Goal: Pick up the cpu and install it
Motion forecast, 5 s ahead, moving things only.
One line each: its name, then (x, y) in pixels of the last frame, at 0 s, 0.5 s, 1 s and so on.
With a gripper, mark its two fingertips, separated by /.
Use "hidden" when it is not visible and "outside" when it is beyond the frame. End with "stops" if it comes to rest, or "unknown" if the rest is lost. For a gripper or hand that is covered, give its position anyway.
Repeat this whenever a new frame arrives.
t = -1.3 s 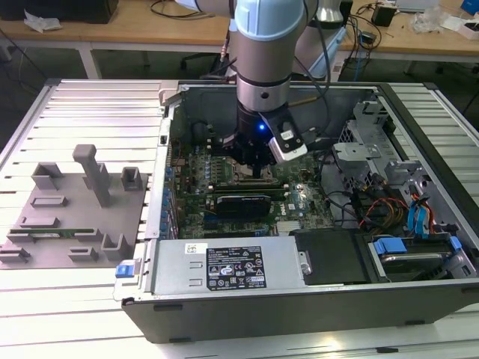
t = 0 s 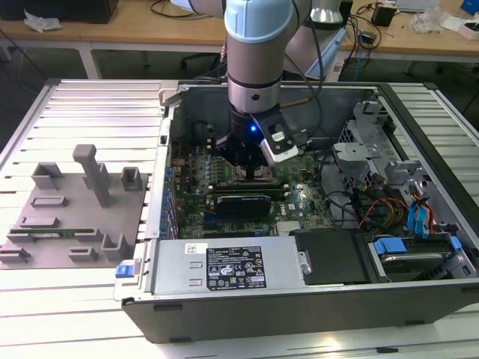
gripper: (251, 178)/(250, 178) (250, 180)/(250, 180) (239, 185)/(239, 185) (237, 185)/(237, 185) (236, 184)/(236, 184) (235, 184)/(235, 184) (233, 184)/(233, 184) (231, 184)/(231, 184) stops

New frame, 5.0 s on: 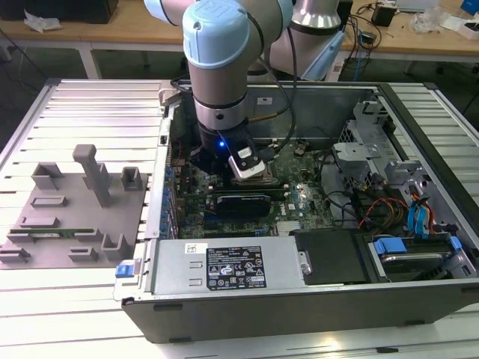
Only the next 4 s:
gripper: (228, 185)/(228, 185) (228, 185)/(228, 185) (228, 183)/(228, 183) (228, 182)/(228, 182) (229, 178)/(228, 178) (241, 178)/(240, 178) (244, 174)/(244, 174) (251, 170)/(251, 170) (251, 165)/(251, 165)

